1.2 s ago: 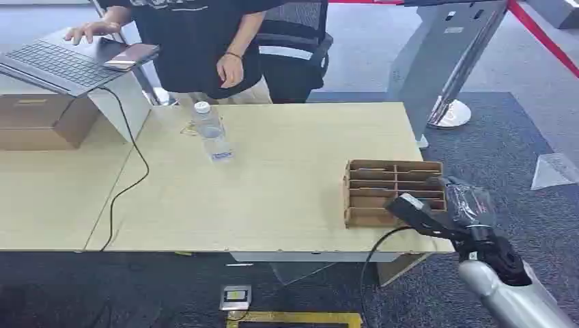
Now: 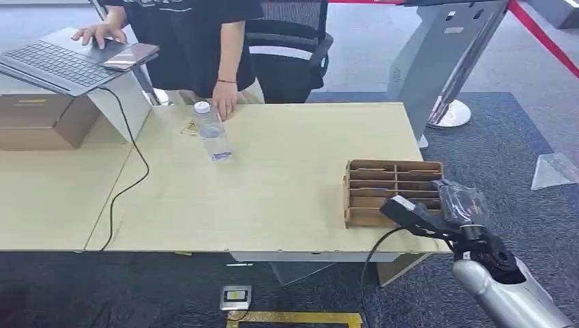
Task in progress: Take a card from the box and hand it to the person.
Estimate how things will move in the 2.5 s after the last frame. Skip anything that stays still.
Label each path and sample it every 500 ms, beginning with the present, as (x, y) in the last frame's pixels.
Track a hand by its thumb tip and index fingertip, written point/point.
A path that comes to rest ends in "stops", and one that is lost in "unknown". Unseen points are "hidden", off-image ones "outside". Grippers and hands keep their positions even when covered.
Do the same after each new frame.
small card: (420, 199) (420, 199) (420, 199) (422, 198) (426, 180) (439, 154)
five-fingered robot hand: (419, 205)/(432, 183) (422, 204)/(428, 189) (425, 203)/(424, 195) (428, 202)/(426, 195) (432, 180)/(430, 172) (447, 153)/(444, 145)
human hand on the right: (214, 109)/(223, 121) (215, 108)/(223, 120) (216, 108)/(223, 119) (267, 101)/(280, 117) (331, 106)/(332, 115) (442, 121)/(433, 133)

